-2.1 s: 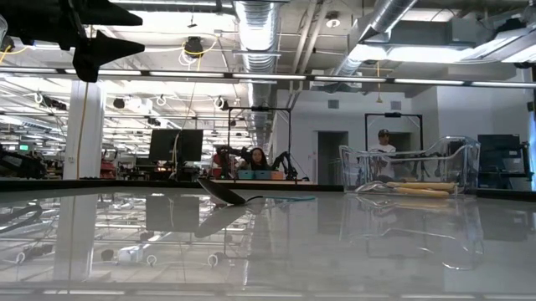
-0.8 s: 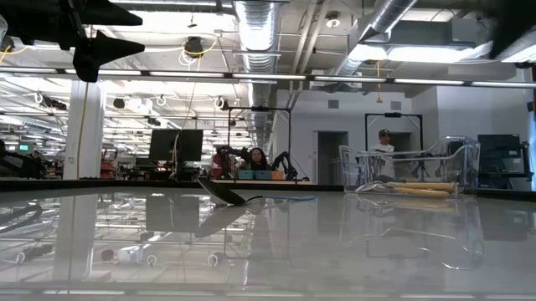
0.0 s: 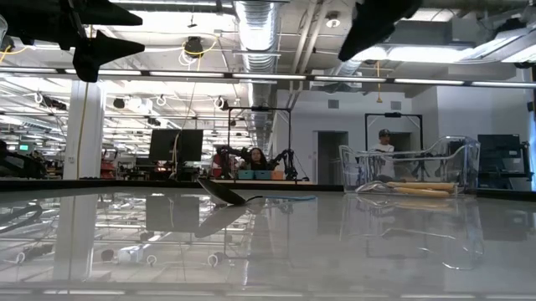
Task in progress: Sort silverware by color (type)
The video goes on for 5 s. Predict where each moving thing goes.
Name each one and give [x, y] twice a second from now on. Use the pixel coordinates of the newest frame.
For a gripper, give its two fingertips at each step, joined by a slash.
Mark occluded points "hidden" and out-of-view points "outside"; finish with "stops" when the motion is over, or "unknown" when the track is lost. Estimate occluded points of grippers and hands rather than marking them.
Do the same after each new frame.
robot's right gripper: [343, 53]/[340, 62] [305, 37]/[298, 43] [274, 89]/[267, 91] [251, 136]/[244, 132] [254, 135]/[241, 130] [263, 168]/[248, 160] [258, 178]/[243, 171] [260, 206]/[244, 197] [264, 206]/[253, 202] [265, 208]/[260, 206] [262, 207]/[261, 207]

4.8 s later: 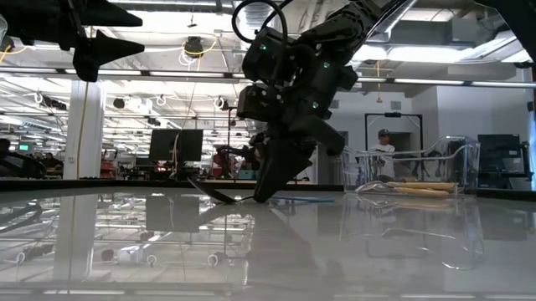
spoon with blue handle: [250, 196] [247, 196] [242, 194] [231, 167] [216, 123] [201, 79] [207, 48] [212, 17] hidden hidden hidden
robot's right gripper: [263, 208]/[261, 207] [254, 204]/[253, 204] [250, 202]/[249, 202] [232, 179]/[231, 179] [218, 150]/[218, 150] [210, 98]/[209, 98] [206, 38]/[205, 39] outside outside outside outside

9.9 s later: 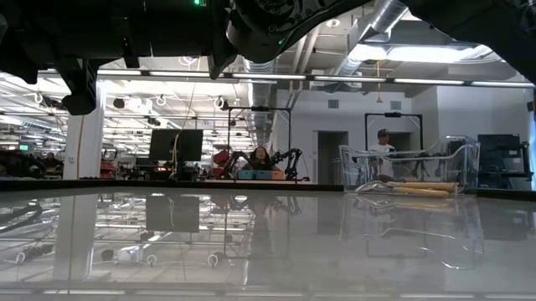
robot's left gripper: [144, 48]/[144, 26] [144, 48]/[144, 26] [144, 48]/[144, 26] [144, 48]/[144, 25] [144, 48]/[144, 25] [144, 48]/[144, 26] [144, 48]/[144, 26] [144, 48]/[144, 26] [143, 50]/[145, 28] [139, 52]/[145, 32] [130, 72]/[138, 54]
robot's right gripper: outside outside outside outside outside outside outside outside outside/[438, 0] [431, 30]/[426, 37] [428, 40]/[424, 45]

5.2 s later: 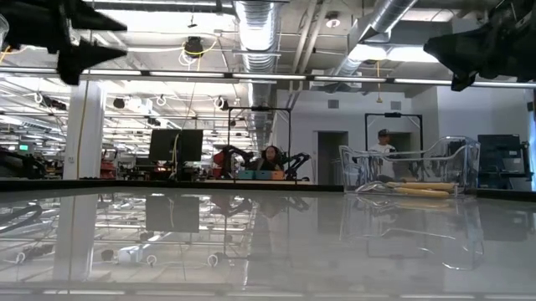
robot's left gripper: [126, 56]/[128, 36] [111, 14]/outside [113, 40]/[83, 15] [116, 45]/[87, 22] [114, 45]/[84, 21] [116, 50]/[88, 27] stops
robot's right gripper: [428, 43]/[423, 49] [427, 50]/[422, 56] [426, 57]/[422, 63] [426, 74]/[422, 79] [424, 77]/[420, 82] stops

